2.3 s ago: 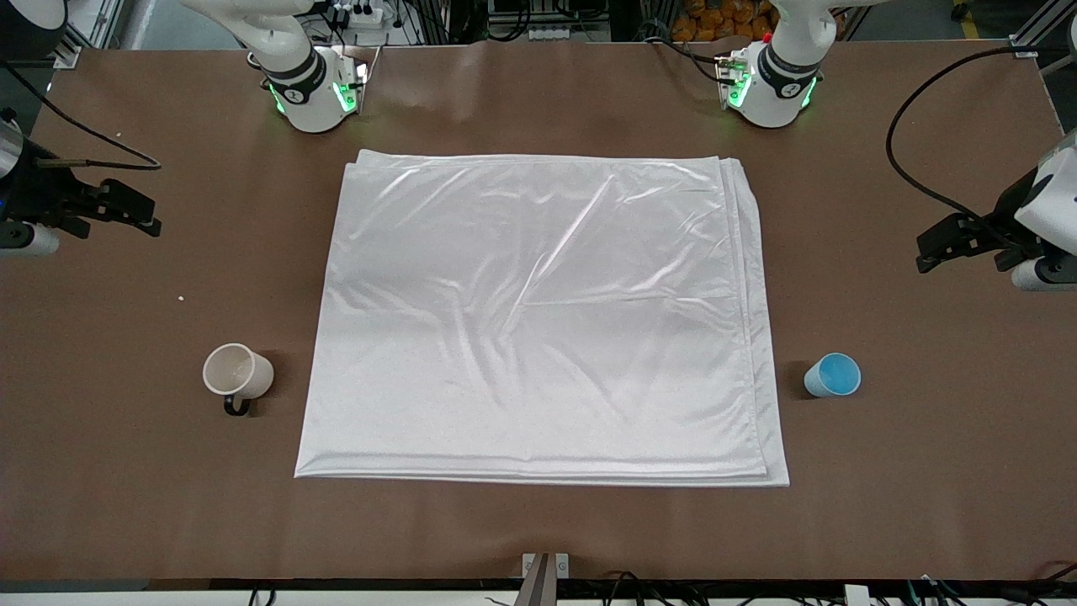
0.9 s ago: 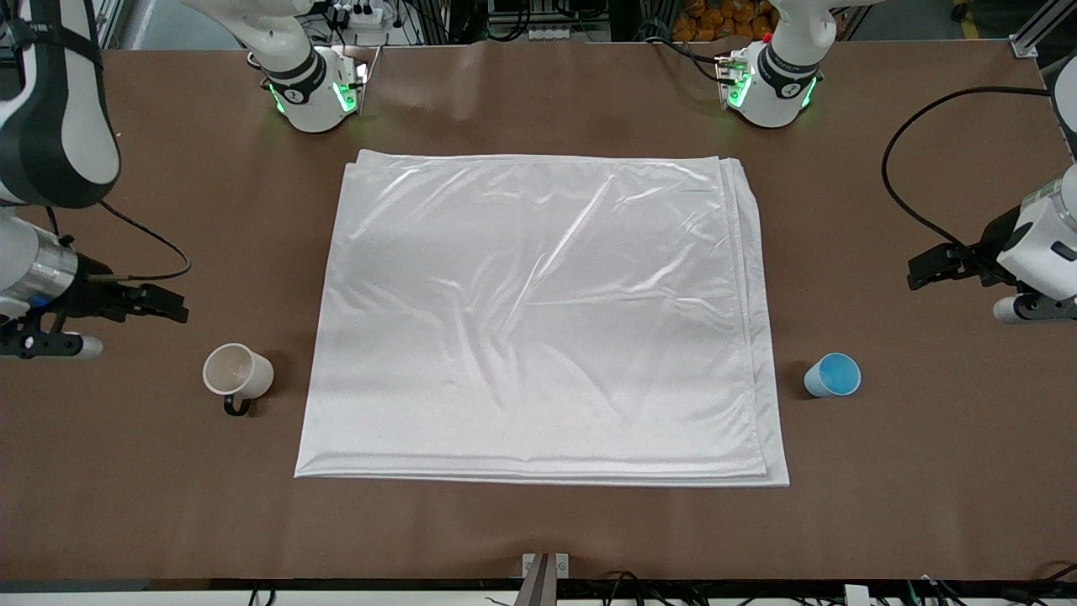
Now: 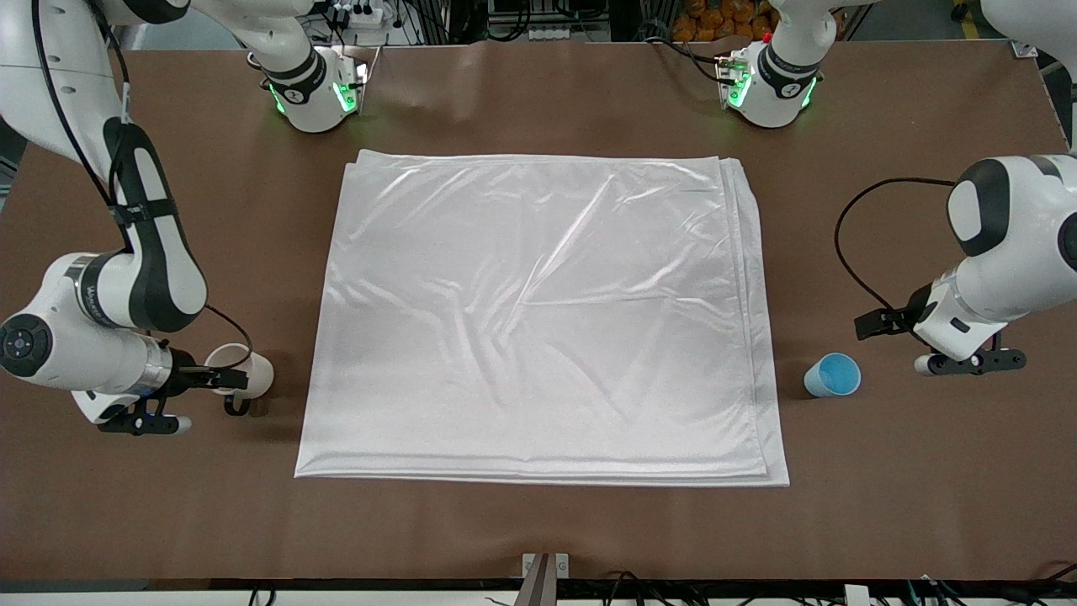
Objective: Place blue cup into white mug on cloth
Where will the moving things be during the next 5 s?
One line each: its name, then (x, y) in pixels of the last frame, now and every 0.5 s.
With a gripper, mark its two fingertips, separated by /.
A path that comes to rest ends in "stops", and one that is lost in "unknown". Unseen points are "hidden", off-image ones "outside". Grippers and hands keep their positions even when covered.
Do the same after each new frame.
white mug: (239, 374) (239, 374) (236, 371) (233, 369) (244, 368) (258, 367) (278, 364) (320, 355) (380, 337) (427, 324) (473, 312)
blue cup: (831, 375) (831, 375) (831, 375) (831, 375) (834, 378) (838, 381) (843, 385) (840, 384) (836, 385) (817, 377) (797, 368)
robot's left gripper: (861, 335)/(913, 331) (851, 361)/(899, 356) (843, 369)/(889, 364) (833, 374)/(871, 370) (838, 377)/(850, 376) (849, 383)/(851, 382) (855, 390)/(858, 390) (853, 389)/(855, 389) (851, 391)/(854, 391) (833, 382)/(835, 383) (813, 376)/(815, 376)
robot's right gripper: (197, 382)/(243, 383) (205, 398)/(250, 399) (217, 401)/(244, 396) (224, 399)/(233, 397) (230, 403)/(239, 401) (252, 400)/(261, 399) (270, 394)/(279, 394) (312, 384)/(321, 385) (365, 365)/(374, 368) (414, 350)/(422, 355) (451, 337)/(459, 343)

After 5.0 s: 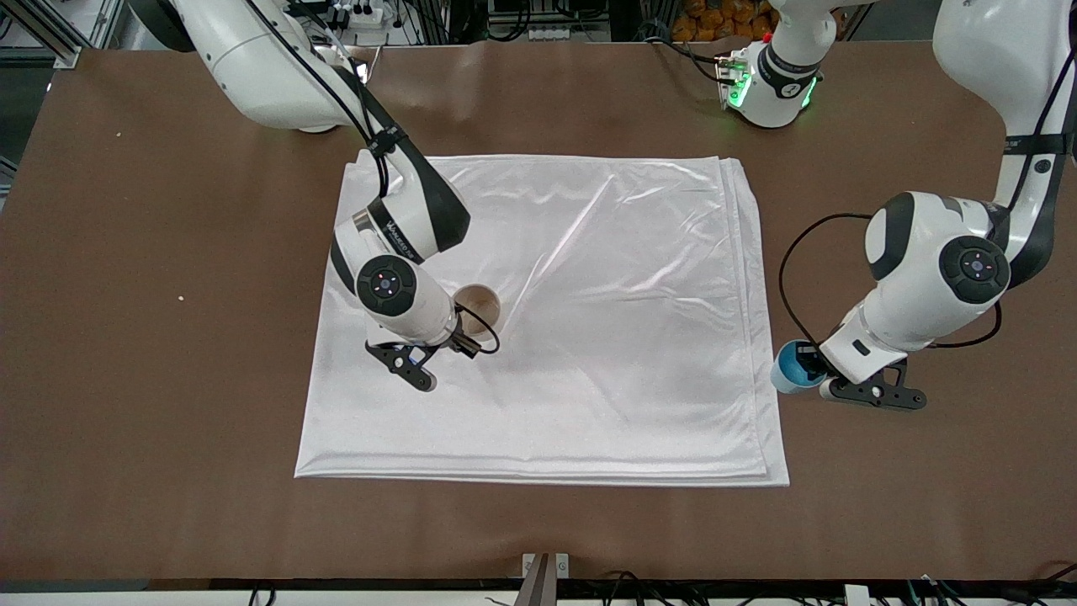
white mug: (476, 311) (511, 303) (535, 298) stops
blue cup: (796, 367) (765, 362) (724, 350) (668, 332) (615, 314) (575, 299) (537, 285) (538, 292) stops
robot's left gripper: (811, 376)/(814, 376) (786, 372)/(789, 372) (736, 359)/(738, 359) (687, 344)/(689, 344) (615, 310)/(617, 310) (570, 287)/(572, 287) (553, 286)/(555, 286) (543, 289)/(552, 289) (526, 298)/(568, 296) (592, 291)/(649, 280) (696, 263)/(759, 246)
robot's right gripper: (453, 337)/(461, 342) (490, 327)/(497, 333) (513, 320)/(520, 325) (505, 315)/(526, 331) (462, 330)/(497, 357) (366, 360)/(410, 377) (257, 391)/(303, 391) (261, 373)/(308, 372) (263, 322)/(309, 320) (206, 267)/(260, 266) (145, 246)/(206, 242)

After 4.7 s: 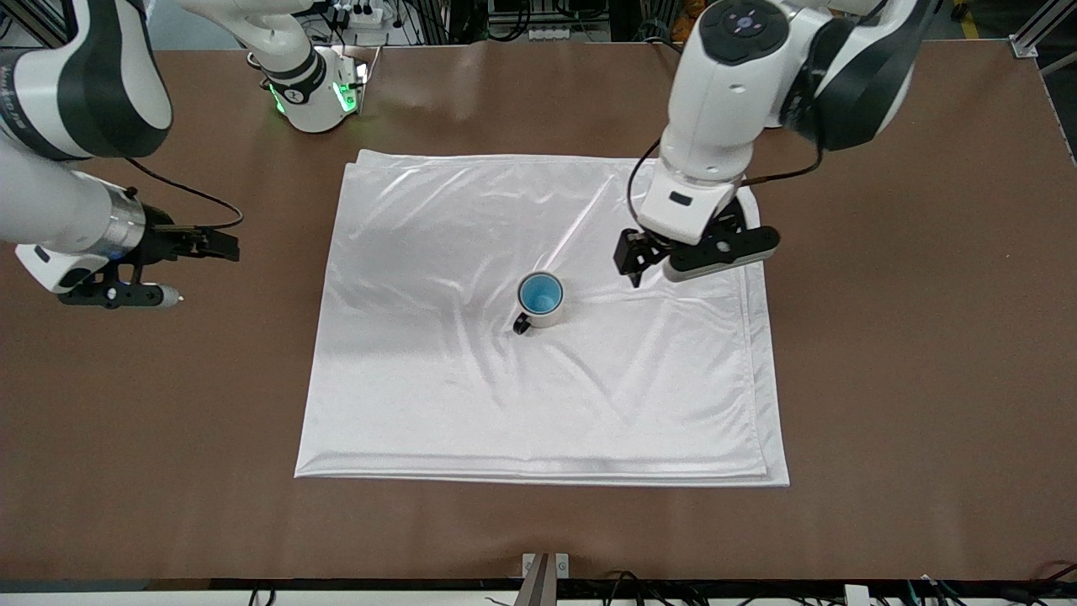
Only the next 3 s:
robot's left gripper: (636, 283)/(694, 268) (716, 259)/(780, 244) (797, 259)/(860, 245) (866, 265)/(932, 257) (897, 265)/(964, 257) (906, 263)/(973, 255) (919, 259)/(989, 257)
robot's right gripper: (179, 254)/(235, 254) (123, 249)/(185, 243) (67, 253)/(137, 248) (59, 257)/(130, 252) stops

